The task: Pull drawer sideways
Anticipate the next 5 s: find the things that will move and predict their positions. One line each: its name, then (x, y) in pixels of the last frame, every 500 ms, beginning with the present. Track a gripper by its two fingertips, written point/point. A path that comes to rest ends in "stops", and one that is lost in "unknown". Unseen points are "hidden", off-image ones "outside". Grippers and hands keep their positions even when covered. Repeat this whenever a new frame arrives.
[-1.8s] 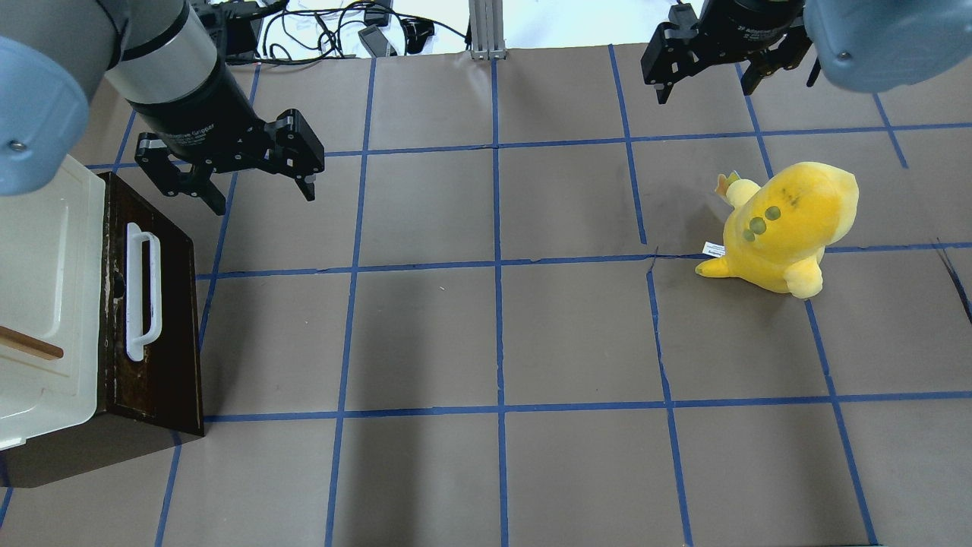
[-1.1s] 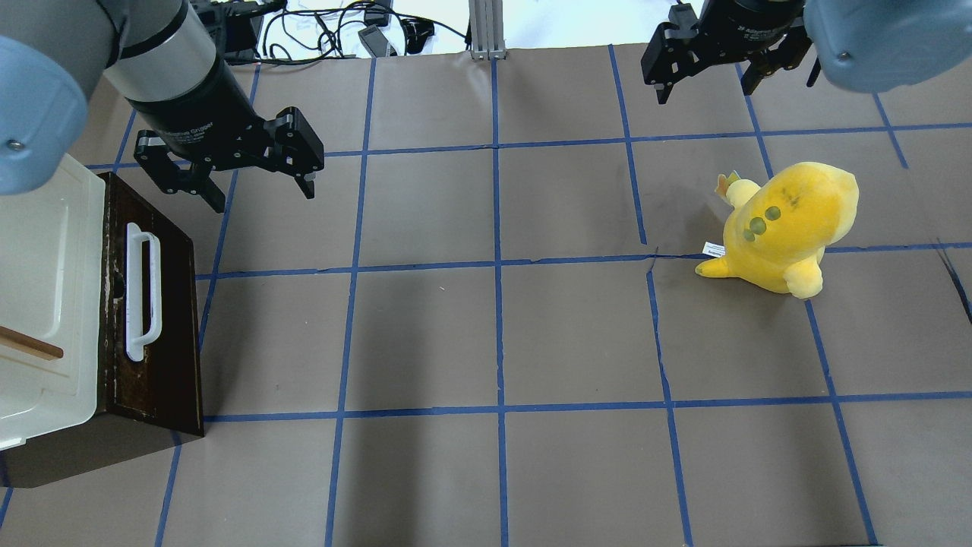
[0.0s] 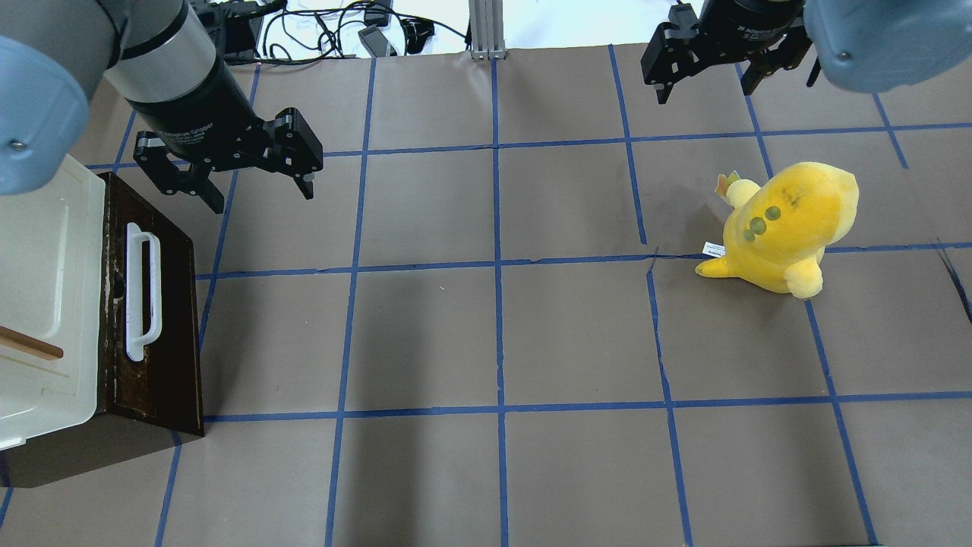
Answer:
robot's left gripper: (226, 208)/(308, 194) (237, 220)/(318, 208) (252, 258)/(327, 253) (231, 269)/(296, 283) (196, 258)/(248, 291) (193, 259)/(237, 293) (184, 259)/(222, 295) (154, 252)/(190, 295) (135, 252)/(172, 296) (129, 255)/(162, 293) (132, 265)/(148, 283)

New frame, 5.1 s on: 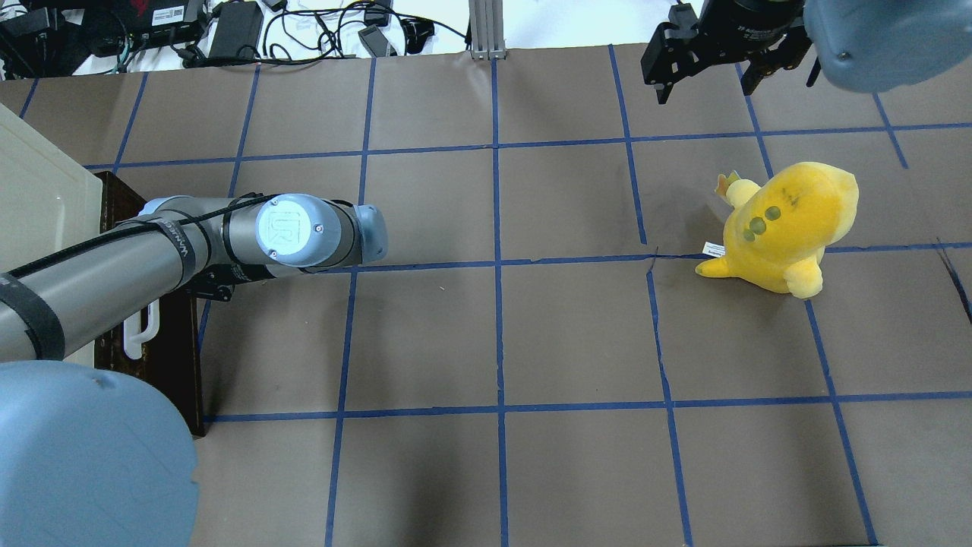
wooden drawer with white handle: (103, 308) (106, 308) (111, 307) (117, 305) (122, 304) (128, 302) (133, 301) (138, 300) (143, 300) (150, 298) (158, 295)
robot's left gripper: (133, 267)/(147, 281) (138, 268)/(149, 281) (146, 266)/(157, 279) (153, 266)/(164, 279) (158, 264)/(169, 277) (166, 263)/(177, 275) (175, 263)/(184, 275) (180, 263)/(189, 275) (187, 260)/(195, 272) (195, 255)/(204, 267) (206, 252)/(214, 263)

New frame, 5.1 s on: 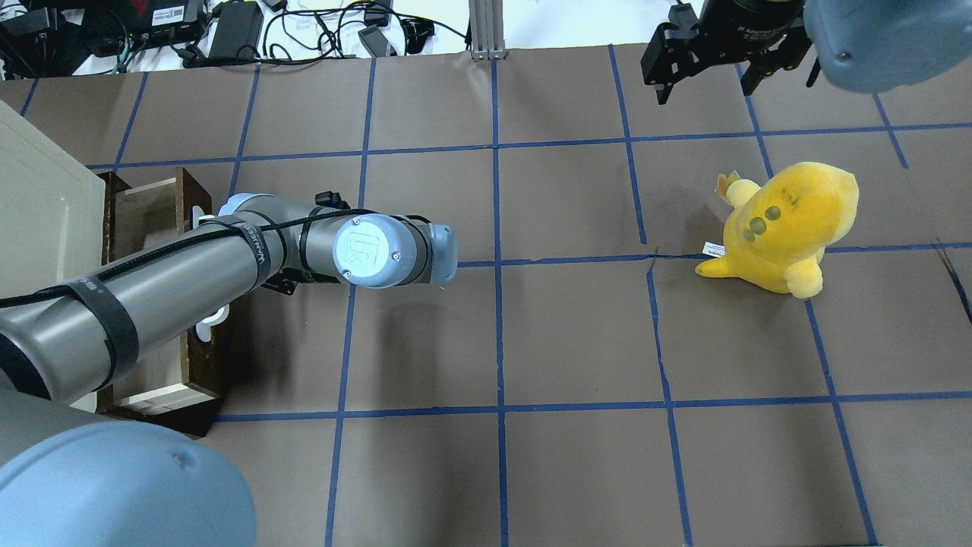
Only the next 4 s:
robot's left gripper: (207, 251)/(216, 263) (215, 250)/(223, 262) (218, 249)/(226, 261) (217, 246)/(229, 265) (212, 229)/(247, 267) (242, 230)/(301, 253) (260, 214)/(335, 214) (243, 186)/(325, 171) (209, 187)/(295, 172)

